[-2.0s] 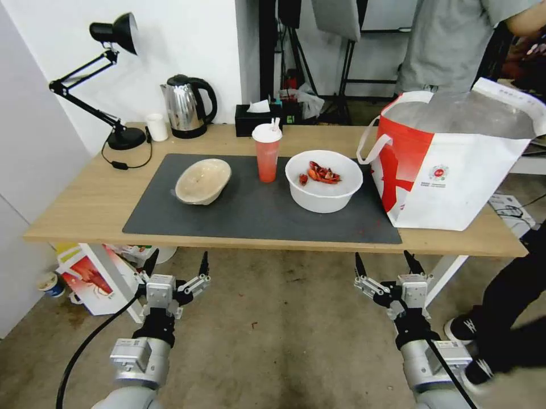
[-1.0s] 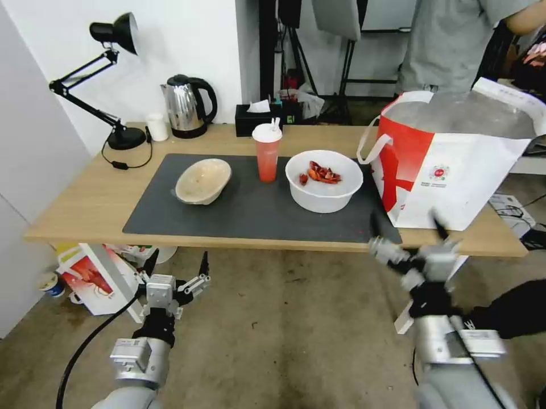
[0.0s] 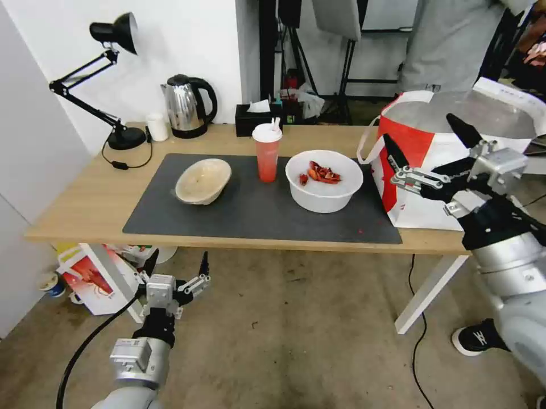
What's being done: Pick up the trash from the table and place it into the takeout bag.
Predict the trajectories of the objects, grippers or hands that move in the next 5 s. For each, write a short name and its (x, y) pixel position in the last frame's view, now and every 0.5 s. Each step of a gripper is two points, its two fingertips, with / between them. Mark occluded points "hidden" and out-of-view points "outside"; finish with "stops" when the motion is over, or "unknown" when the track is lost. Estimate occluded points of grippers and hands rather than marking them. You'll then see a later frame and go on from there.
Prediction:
right gripper: (386, 135)/(448, 114) (371, 159)/(419, 130) (357, 183)/(391, 147) (343, 208)/(363, 163) (353, 189)/(371, 144) (308, 166)/(325, 127) (307, 185)/(320, 144) (319, 196)/(330, 158) (331, 207)/(340, 172) (331, 204)/(340, 171) (332, 202)/(340, 170)

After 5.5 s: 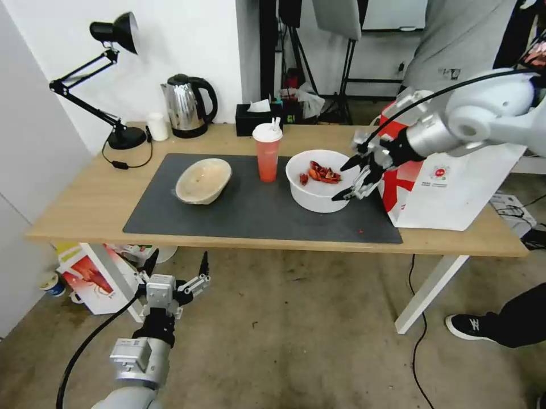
right gripper: (332, 199)/(340, 170) (333, 199)/(342, 171) (328, 197)/(337, 169) (317, 197)/(325, 170) (309, 200)/(317, 173) (307, 195)/(313, 179) (310, 191)/(314, 185) (313, 190)/(316, 185) (312, 189)/(315, 181) (303, 198)/(310, 177) (303, 206)/(312, 180)

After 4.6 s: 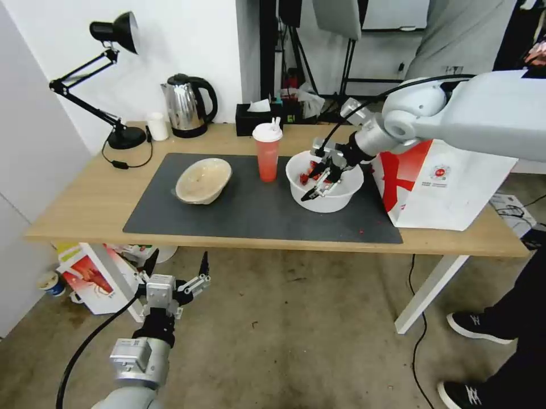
white plastic bowl with crayfish shells: (323, 181) (323, 181) (323, 181) (323, 181) (323, 181) (323, 182) (322, 182) (322, 181) (321, 179) (318, 171) (316, 159)
right gripper: (301, 200)/(309, 176) (304, 208)/(313, 181) (305, 209)/(314, 183) (303, 215)/(313, 190) (303, 218)/(314, 194) (304, 210)/(311, 196) (306, 202)/(310, 197) (306, 199)/(310, 194) (306, 193)/(309, 188) (302, 180)/(306, 175) (301, 170)/(304, 164)

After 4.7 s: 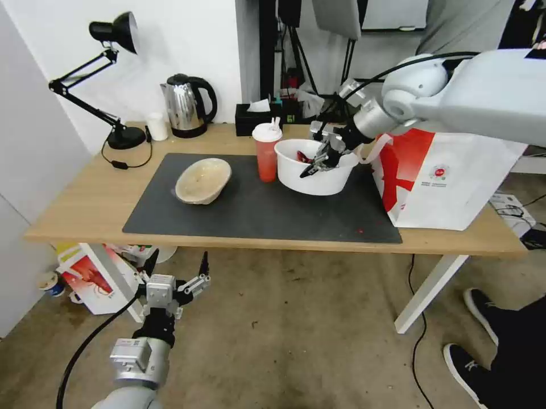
white plastic bowl with crayfish shells: (316, 167) (317, 154) (322, 118) (335, 88) (365, 65) (424, 44) (435, 62) (447, 81) (458, 99) (452, 120) hidden
right gripper: (300, 176)/(304, 171) (301, 165)/(305, 159) (305, 130)/(309, 124) (317, 100)/(321, 93) (347, 74)/(351, 67) (404, 52)/(407, 46) (416, 73)/(419, 67) (428, 93)/(431, 87) (440, 114)/(444, 108) (438, 106)/(444, 95) (438, 100)/(451, 76)

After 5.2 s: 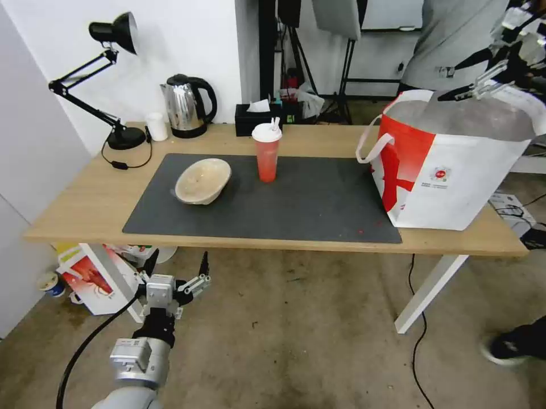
right gripper: (438, 99)/(455, 68) (392, 53)/(429, 16) (397, 11)/(450, 1) (449, 9)/(530, 3) (486, 63)/(541, 50) (481, 116)/(545, 102) (457, 157)/(531, 149) (424, 195)/(490, 193) (394, 231)/(455, 231) (379, 254)/(440, 254) (369, 253)/(429, 249)

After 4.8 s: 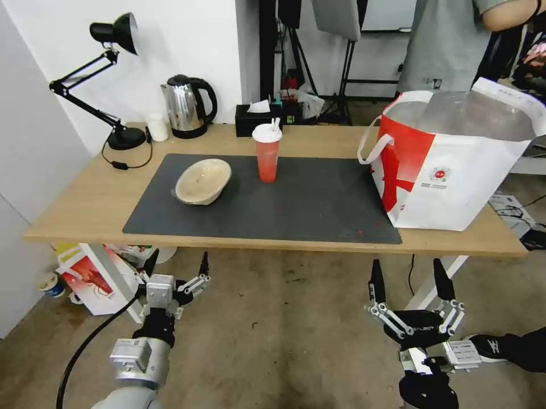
right gripper: (376, 260)/(436, 259) (359, 243)/(418, 235) (352, 211)/(403, 196) (341, 185)/(385, 166) (325, 172)/(363, 154) (309, 169)/(344, 153) (295, 172)/(326, 158) (287, 168)/(319, 155) (289, 171)/(319, 160) (284, 172)/(313, 161) (278, 170)/(307, 160)

